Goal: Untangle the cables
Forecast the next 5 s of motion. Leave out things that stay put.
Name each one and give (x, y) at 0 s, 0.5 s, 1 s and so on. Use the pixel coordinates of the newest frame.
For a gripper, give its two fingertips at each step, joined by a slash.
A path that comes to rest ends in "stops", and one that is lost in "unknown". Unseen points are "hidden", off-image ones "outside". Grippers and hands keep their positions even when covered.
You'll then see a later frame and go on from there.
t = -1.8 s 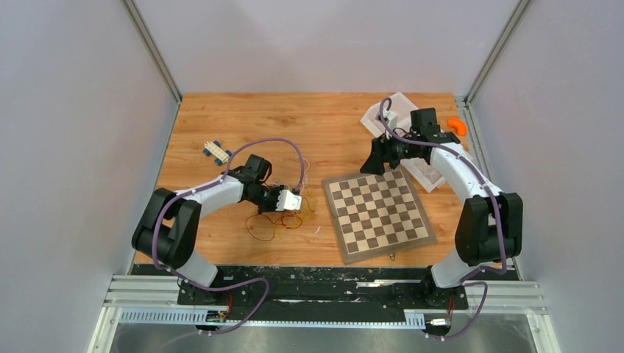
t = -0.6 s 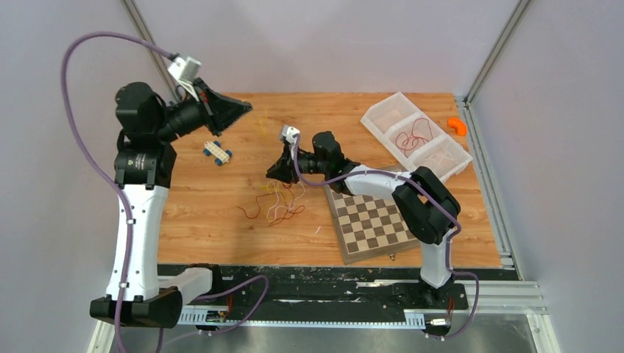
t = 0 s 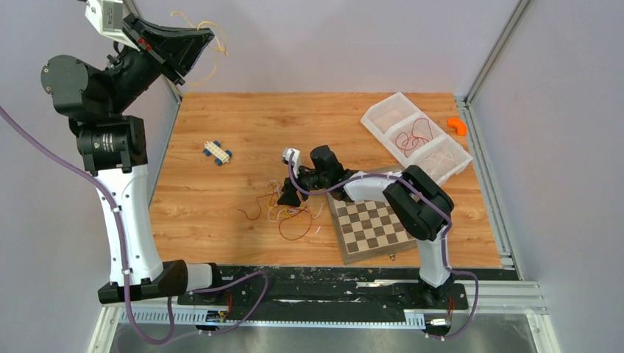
yellow cable: (207, 47) (242, 78) (275, 109) (284, 132) (341, 119) (394, 107) (397, 85) (399, 75) (402, 49) (400, 52) (393, 100)
robot's left gripper: (210, 29)/(210, 29) (236, 72)/(236, 72) (271, 101)/(271, 101) (286, 107)/(286, 107) (254, 92)/(267, 93) (251, 101)/(267, 104) (250, 108)/(267, 112) stops
robot's right gripper: (277, 202)/(281, 191) (280, 141)/(288, 112) (275, 130)/(281, 105) (281, 125)/(281, 124) (339, 82)/(340, 82) (386, 81)/(387, 81) (395, 66)/(396, 66) (403, 49)/(403, 49) (409, 16)/(410, 16) (402, 32)/(403, 32) (395, 72)/(396, 71)

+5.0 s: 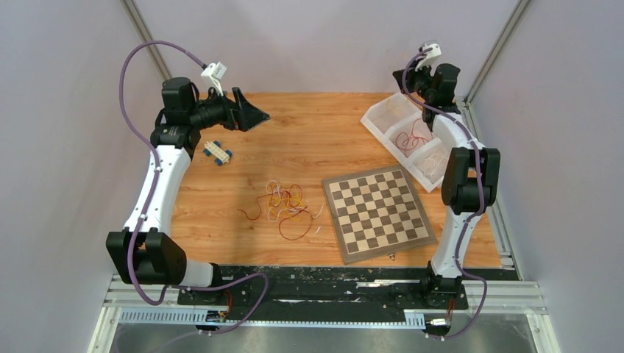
yellow cable: (393, 103) (391, 115) stops
yellow cable: (288, 201) (288, 201) (288, 201) (288, 201) (288, 201) (288, 201) (290, 203) (290, 203) (289, 204) (282, 196) (267, 174)
red cable: (285, 214) (285, 214) (285, 214) (285, 214) (285, 214) (285, 214) (285, 214) (285, 214) (285, 213) (279, 210) (271, 207)
robot's left gripper: (252, 112)/(268, 115) (252, 113)/(268, 116) (253, 115)/(269, 117) (253, 115)/(269, 117) (254, 148)/(270, 158) (271, 201)/(274, 216) (276, 196)/(278, 207) (275, 189)/(278, 203) (277, 194)/(279, 203) (270, 178)/(270, 178) (268, 157)/(268, 157)
robot's right gripper: (395, 73)/(396, 73) (399, 101)/(399, 101) (391, 112)/(392, 113) (382, 101)/(398, 109) (379, 106)/(397, 102) (331, 187)/(340, 178) (330, 188)/(339, 179) (330, 188)/(339, 179) (331, 191)/(340, 182) (327, 188)/(335, 172) (263, 178)/(267, 152)

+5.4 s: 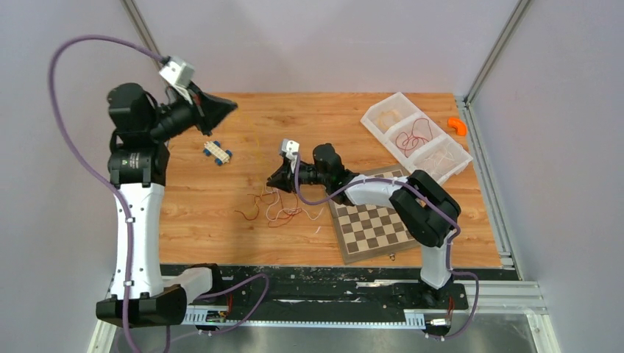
yellow cable: (254, 148) (243, 107) (259, 146) (267, 144) (271, 144) (318, 122) (397, 80) (417, 64) (410, 57) stops
robot's left gripper: (237, 103)/(237, 103) (225, 81)/(225, 81) (239, 102)/(239, 102) (258, 101)/(258, 101) (264, 99)/(264, 99) (256, 95)/(273, 100) (260, 101)/(277, 105) (259, 105)/(277, 111) (261, 109)/(279, 114) stops
robot's right gripper: (266, 184)/(267, 181) (269, 199)/(274, 179) (279, 151)/(285, 119) (260, 113)/(269, 93) (263, 105)/(265, 101) (331, 79)/(332, 79) (407, 49)/(408, 49) (418, 25)/(419, 24) (414, 28)/(415, 28) (414, 32)/(414, 32) (418, 26)/(419, 25)

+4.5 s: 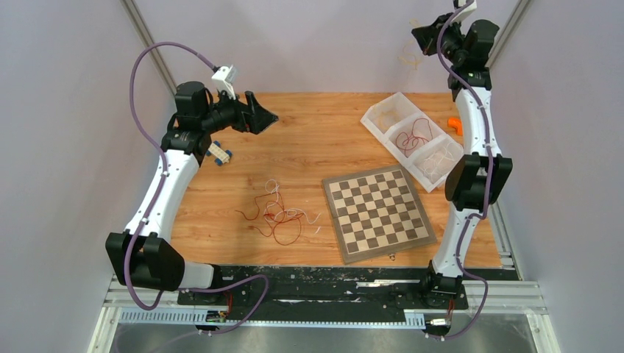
yellow cable: (410, 54) (414, 55) (405, 76) (392, 106) (388, 116) stops
red cable: (274, 220) (274, 220) (274, 220) (274, 220) (274, 220) (274, 220) (274, 220) (275, 220) (276, 214) (277, 198) (279, 172)
robot's left gripper: (259, 111)/(278, 116) (259, 112)/(278, 118) (258, 112)/(277, 118) (253, 121)/(274, 126) (250, 126)/(270, 130) (248, 133)/(269, 138) (255, 178)/(269, 182) (266, 204)/(274, 204) (274, 206)/(275, 206) (276, 156)/(276, 156) (260, 113)/(260, 113)
robot's right gripper: (414, 30)/(415, 30) (418, 26)/(419, 26) (410, 49)/(411, 49) (390, 89)/(390, 88) (387, 105)/(390, 104) (387, 93)/(404, 88) (358, 138)/(369, 129) (326, 188)/(332, 177) (327, 187)/(333, 175) (294, 174)/(296, 147) (272, 163)/(272, 162)

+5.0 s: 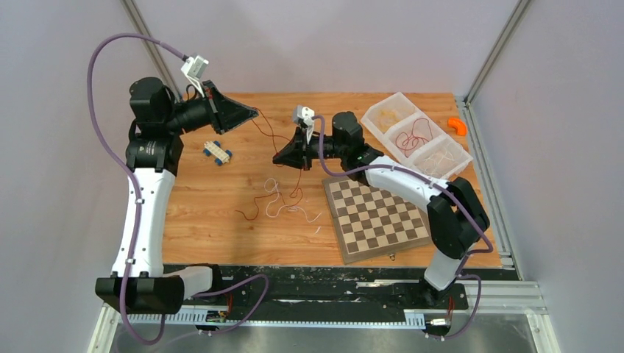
red cable: (279, 170) (287, 131) (289, 119) (283, 129) (361, 92) (407, 69) (420, 65) (434, 65) (428, 98) (415, 120) (410, 126)
robot's left gripper: (258, 111)/(258, 111) (241, 118)/(241, 118) (240, 128)/(251, 133) (241, 128)/(253, 136) (257, 129)/(264, 139) (259, 130)/(267, 139) stops
robot's right gripper: (272, 161)/(272, 160) (278, 97)/(278, 96) (271, 81)/(271, 80) (298, 86)/(298, 85) (369, 63)/(370, 62) (417, 36)/(418, 36) (440, 23)/(441, 23) (453, 22)/(454, 21) (438, 72)/(438, 72) (426, 104)/(426, 104) (425, 125)/(426, 125)

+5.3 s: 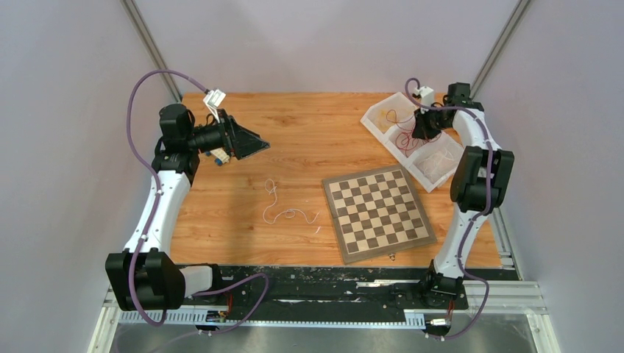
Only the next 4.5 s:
robot's right gripper: (414, 136)/(415, 136) (427, 137)/(427, 136) (438, 129)/(439, 128) (432, 133)/(433, 132) (411, 138)/(412, 137) (408, 147)/(410, 143) (408, 134)/(419, 119) (423, 114)/(437, 102) (414, 130)/(415, 130) (402, 142)/(402, 142)

